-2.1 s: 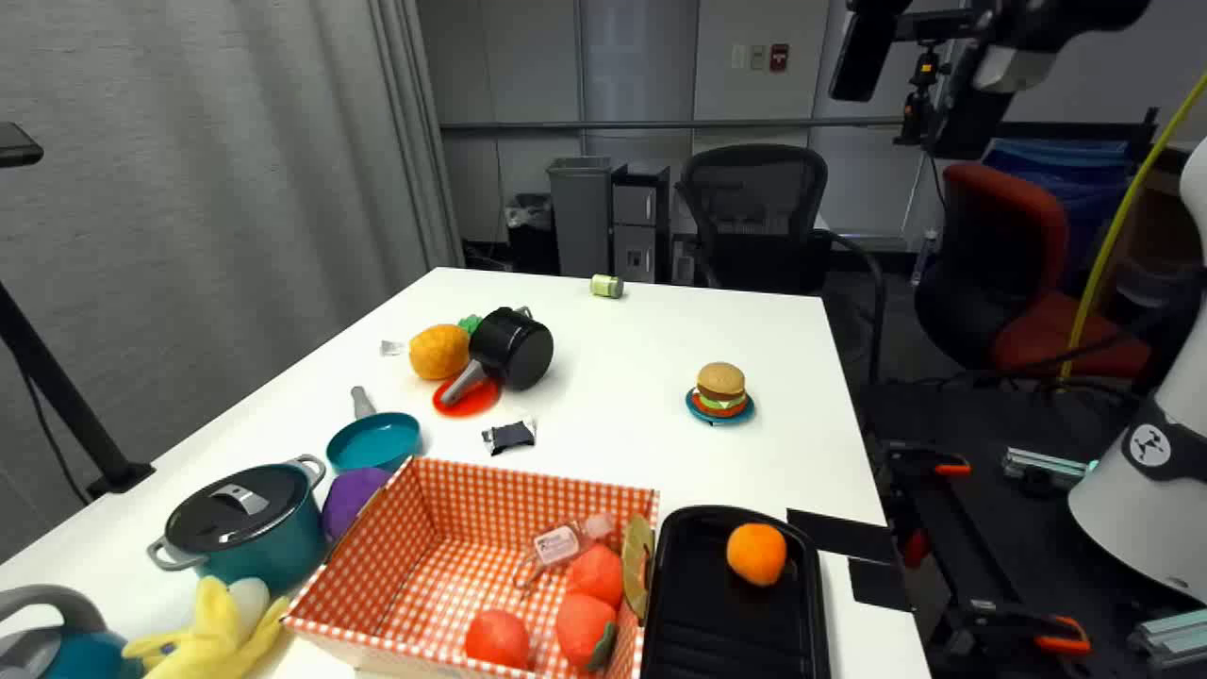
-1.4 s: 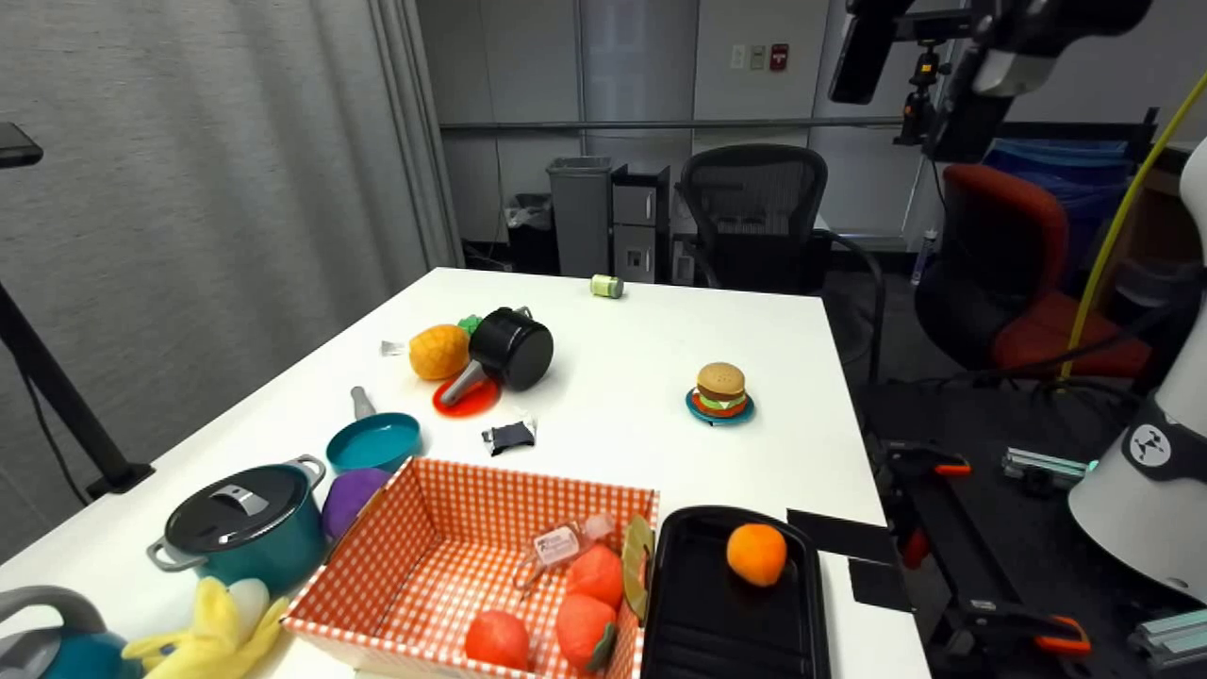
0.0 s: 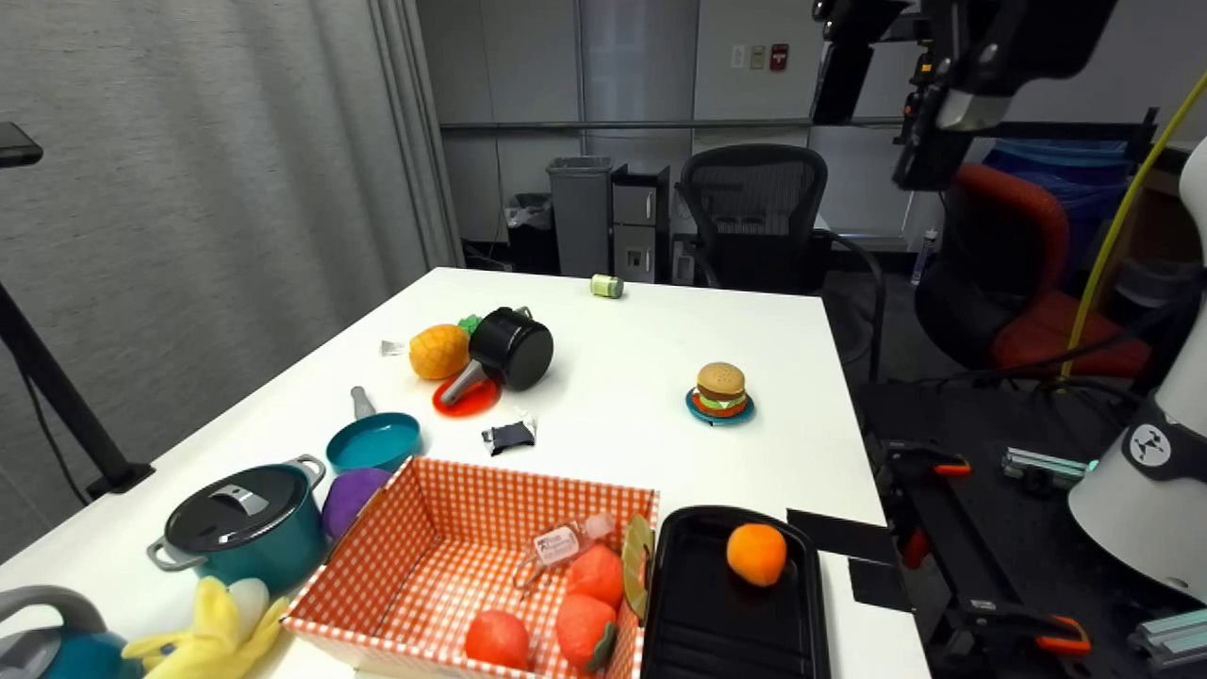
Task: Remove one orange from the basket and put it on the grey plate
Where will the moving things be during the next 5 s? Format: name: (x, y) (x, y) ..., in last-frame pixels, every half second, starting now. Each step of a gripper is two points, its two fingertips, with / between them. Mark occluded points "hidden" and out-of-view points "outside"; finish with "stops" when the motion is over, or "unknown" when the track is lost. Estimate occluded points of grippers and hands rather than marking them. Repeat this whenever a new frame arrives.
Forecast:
robot gripper: (830, 123)/(918, 187) (741, 188)/(806, 271) (632, 266)/(673, 353) (591, 350)/(631, 443) (566, 407)/(603, 501) (550, 452)/(583, 542) (534, 497)/(564, 583) (507, 539)/(533, 623) (479, 575)/(504, 658) (483, 588)/(507, 669) (490, 603)/(517, 677)

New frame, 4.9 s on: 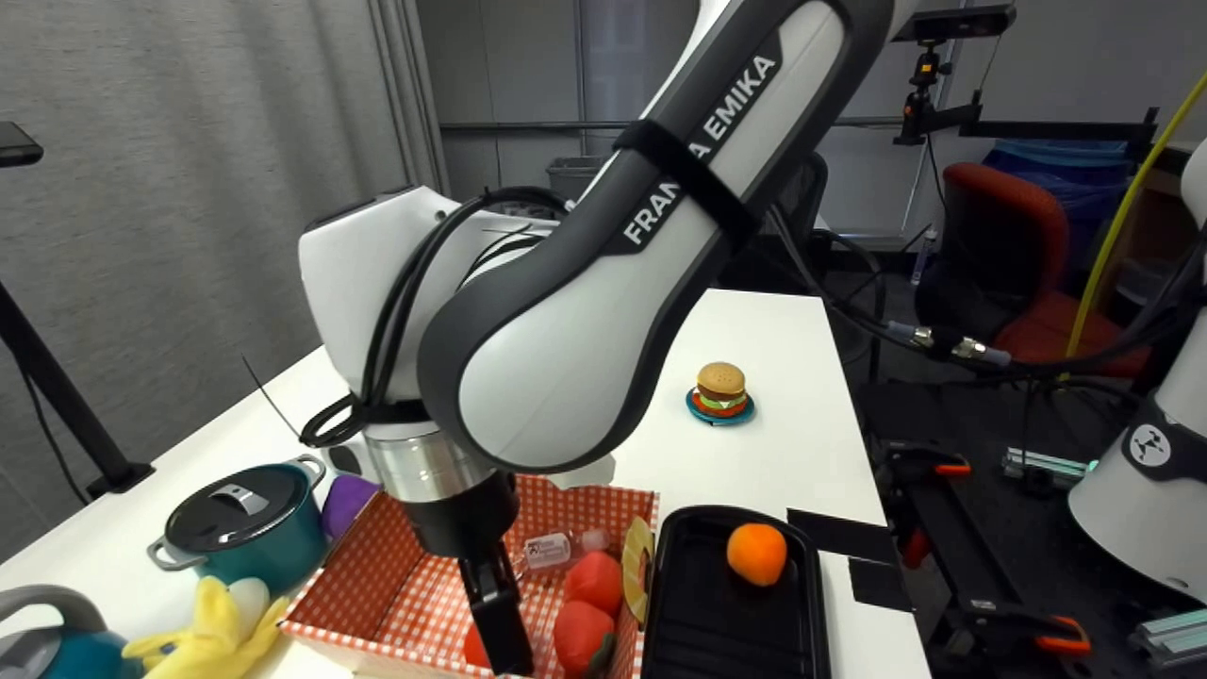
red-orange plush fruit: (494, 645) (492, 651) (490, 653) (479, 646) (467, 639) (453, 632) (425, 625) (398, 618) hidden hidden hidden
robot gripper: (488, 598)/(515, 677) (492, 615)/(520, 677) (466, 619)/(487, 677) (462, 617)/(482, 669) (458, 615)/(478, 659) (450, 612)/(471, 650) (427, 605)/(448, 645) (403, 599)/(426, 640) outside outside outside

